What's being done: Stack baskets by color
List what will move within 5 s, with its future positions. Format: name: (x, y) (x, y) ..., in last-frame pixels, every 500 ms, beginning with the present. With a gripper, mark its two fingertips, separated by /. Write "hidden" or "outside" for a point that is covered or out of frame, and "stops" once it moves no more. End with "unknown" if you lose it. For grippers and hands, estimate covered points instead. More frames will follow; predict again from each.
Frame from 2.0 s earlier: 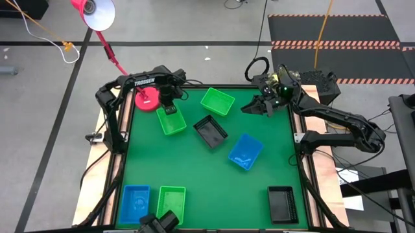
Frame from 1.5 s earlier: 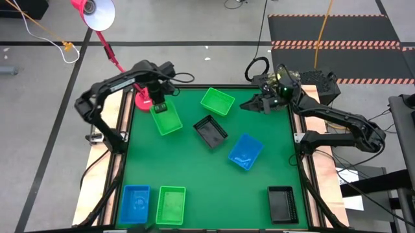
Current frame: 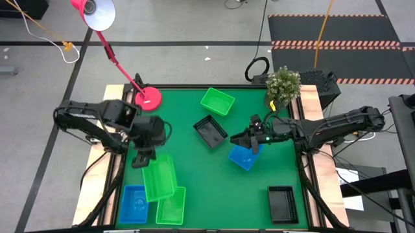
green plastic basket: (160, 177) (163, 201) (163, 209) (167, 207) (171, 205) (169, 203) (171, 200) stops
robot's left gripper: (156, 160)/(156, 160) (163, 182)/(163, 183) (167, 191)/(167, 191) (171, 189)/(171, 190) (172, 188)/(172, 188) (170, 186)/(170, 186) (172, 183)/(172, 187) (171, 173)/(171, 181) (173, 142)/(175, 145) (174, 130)/(177, 133) (174, 124)/(177, 126)
robot's right gripper: (230, 141)/(230, 138) (230, 142)/(231, 140) (231, 142)/(231, 140) (232, 149)/(232, 146) (232, 150)/(232, 147) (232, 150)/(232, 147) (232, 150)/(232, 147) (231, 143)/(231, 140) (224, 122)/(224, 118) (205, 100)/(204, 96) (201, 102)/(200, 97)

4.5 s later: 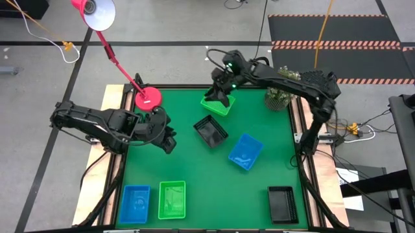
black plastic basket: (211, 131) (211, 131) (211, 131) (211, 131) (212, 133) (210, 135) (219, 142) (236, 155) (252, 168) (268, 186) (285, 204)
robot's left gripper: (174, 130)/(177, 133) (174, 124)/(177, 126) (174, 122)/(177, 125) (174, 122)/(177, 125) (174, 122)/(177, 125) (174, 122)/(177, 125) (174, 122)/(176, 126) (174, 124)/(177, 128) (174, 131)/(176, 135) (173, 138)/(175, 142) (173, 138)/(175, 142)
robot's right gripper: (205, 100)/(204, 96) (201, 102)/(200, 97) (199, 112)/(197, 105) (199, 124)/(196, 117) (204, 125)/(203, 120) (206, 123)/(206, 123) (212, 117)/(212, 116) (231, 123)/(231, 122) (250, 150)/(250, 150) (267, 175)/(267, 175) (282, 188)/(282, 188)

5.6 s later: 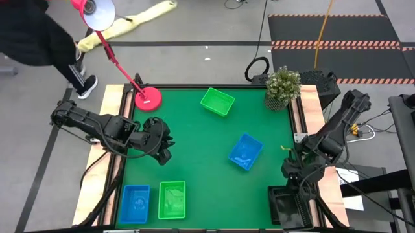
black plastic basket: (293, 209) (287, 206) (286, 205) (283, 203) (284, 205) stops
robot's left gripper: (173, 139)/(175, 143) (173, 139)/(175, 143) (173, 139)/(175, 143) (173, 139)/(175, 143) (173, 143)/(174, 147) (174, 135)/(176, 139) (175, 131)/(176, 135) (180, 126)/(181, 130) (188, 117)/(190, 120) (196, 128)/(198, 131) (205, 132)/(207, 135)
robot's right gripper: (287, 191)/(287, 191) (284, 188)/(284, 188) (282, 187)/(282, 187) (283, 187)/(282, 185) (283, 194)/(282, 187) (283, 193)/(285, 188) (284, 187)/(288, 184) (268, 171)/(270, 171) (256, 145)/(257, 145) (244, 132)/(246, 130) (257, 141)/(260, 137)

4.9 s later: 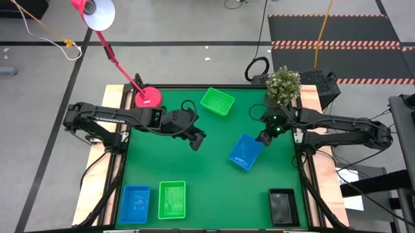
blue plastic basket: (246, 152) (246, 152) (246, 151) (234, 145) (224, 147) (216, 153) (216, 154) (216, 154) (200, 160) (161, 183) (135, 201)
robot's left gripper: (204, 133)/(206, 135) (205, 129)/(207, 132) (205, 129)/(207, 132) (215, 127)/(217, 132) (210, 122)/(213, 132) (210, 128)/(212, 137) (213, 134)/(213, 140) (212, 137)/(212, 138) (195, 143)/(195, 143) (156, 165)/(156, 165) (134, 183)/(134, 183)
robot's right gripper: (254, 140)/(258, 136) (257, 144)/(259, 138) (255, 142)/(256, 139) (240, 134)/(240, 134) (228, 138)/(228, 138) (221, 139)/(221, 139) (222, 139)/(222, 139) (220, 139)/(220, 138) (216, 127)/(217, 118) (227, 117)/(229, 110) (224, 126)/(225, 119)

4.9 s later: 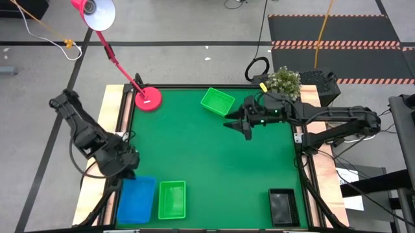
robot's left gripper: (135, 180)/(135, 180) (131, 190)/(131, 190) (130, 190)/(130, 190) (130, 186)/(129, 187) (131, 185)/(130, 186) (132, 185)/(131, 190) (136, 181)/(137, 186) (156, 154)/(158, 158) (167, 144)/(170, 146) (171, 139)/(174, 141) (175, 133)/(178, 135)
robot's right gripper: (224, 124)/(225, 117) (224, 127)/(224, 120) (224, 127)/(224, 120) (224, 127)/(224, 120) (224, 127)/(224, 120) (224, 127)/(224, 120) (223, 119)/(225, 114) (225, 87)/(230, 81) (217, 84)/(221, 78) (219, 92)/(222, 86) (225, 98)/(226, 95)

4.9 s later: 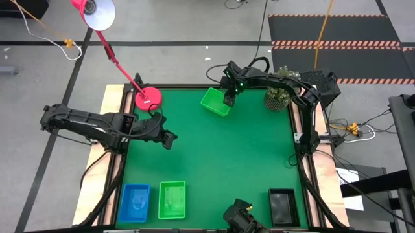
green plastic basket: (217, 102) (215, 101) (212, 106) (206, 116) (206, 118) (206, 117) (204, 122) (201, 133) (201, 146) (203, 152) (189, 168)
robot's left gripper: (174, 135)/(177, 137) (177, 124)/(180, 126) (178, 95)/(182, 100) (189, 96)/(195, 106) (187, 98)/(192, 109) (189, 108)/(192, 114) (193, 109)/(193, 109) (191, 119)/(191, 119) (194, 131)/(194, 131) (198, 135)/(198, 135) (185, 154)/(185, 154)
robot's right gripper: (224, 97)/(226, 92) (224, 93)/(225, 93) (224, 102)/(224, 102) (220, 114)/(220, 114) (220, 117)/(220, 117) (220, 116)/(220, 116) (217, 117)/(217, 117) (219, 125)/(224, 118) (203, 125)/(206, 117) (203, 134)/(205, 127) (204, 130)/(205, 125)

